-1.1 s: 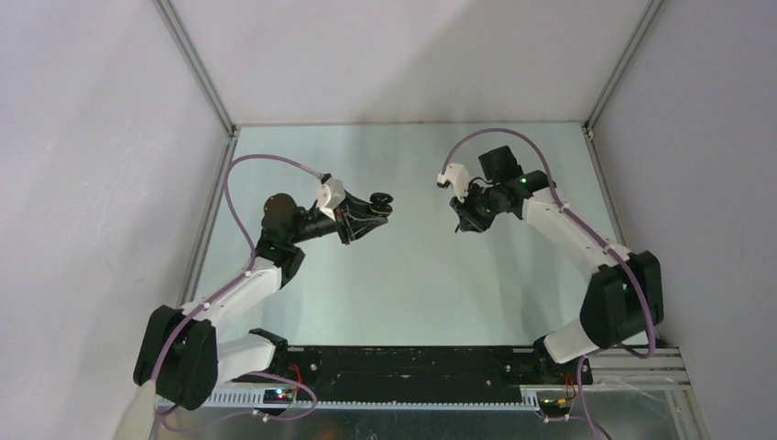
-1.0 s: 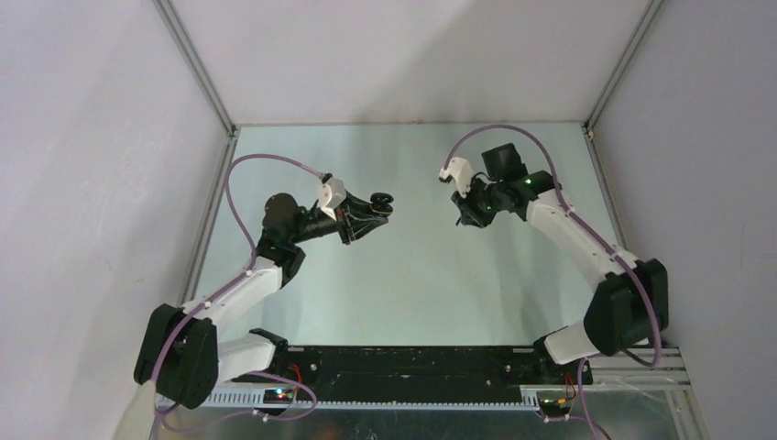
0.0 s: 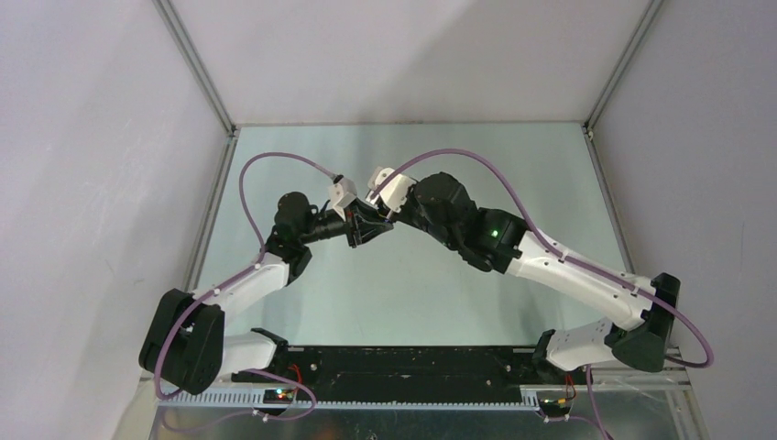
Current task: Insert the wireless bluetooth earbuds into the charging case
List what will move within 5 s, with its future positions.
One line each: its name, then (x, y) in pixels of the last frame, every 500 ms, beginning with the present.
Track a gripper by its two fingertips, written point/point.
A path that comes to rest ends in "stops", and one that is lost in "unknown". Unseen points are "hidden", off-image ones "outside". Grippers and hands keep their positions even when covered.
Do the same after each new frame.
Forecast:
robot's right gripper: (403, 194)/(406, 190) (392, 210)/(394, 206) (389, 209)/(391, 205) (388, 210)/(390, 206) (387, 212)/(389, 208) (386, 215)/(389, 209) (379, 223)/(387, 205) (400, 198)/(412, 176) (384, 233)/(392, 209) (384, 230)/(393, 205) (387, 224)/(397, 200)

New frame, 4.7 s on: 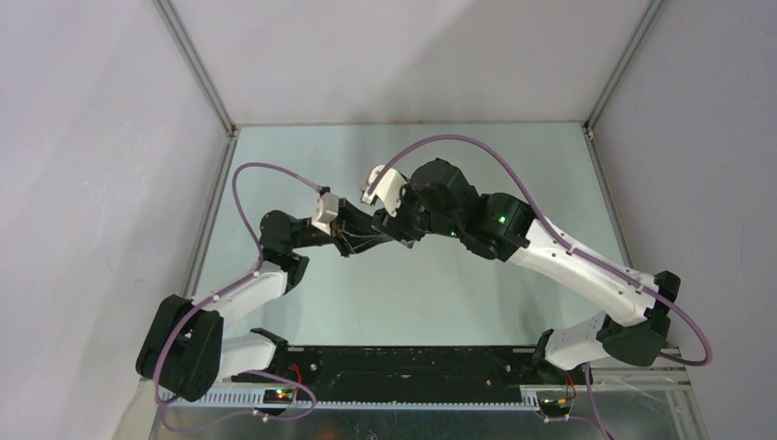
black charging case: (382, 222) (382, 222) (385, 224) (386, 229) (390, 229) (405, 217) (420, 205) (434, 202) (447, 216) (458, 225) (459, 226)
robot's left gripper: (392, 228)/(393, 237) (392, 228)/(393, 237) (392, 229)/(393, 237) (393, 231)/(392, 239) (393, 232)/(393, 240) (395, 226)/(395, 234) (416, 202)/(419, 206) (435, 212)/(440, 213) (446, 227)/(452, 227) (450, 230)/(471, 230) (372, 191)/(395, 201)
robot's right gripper: (385, 226)/(394, 202) (386, 226)/(395, 201) (388, 217)/(398, 192) (395, 195)/(408, 173) (416, 216)/(420, 189) (435, 205)/(458, 168) (517, 176)/(555, 171) (509, 181)/(544, 174) (510, 179)/(547, 170) (510, 181)/(546, 172) (515, 181)/(552, 171)

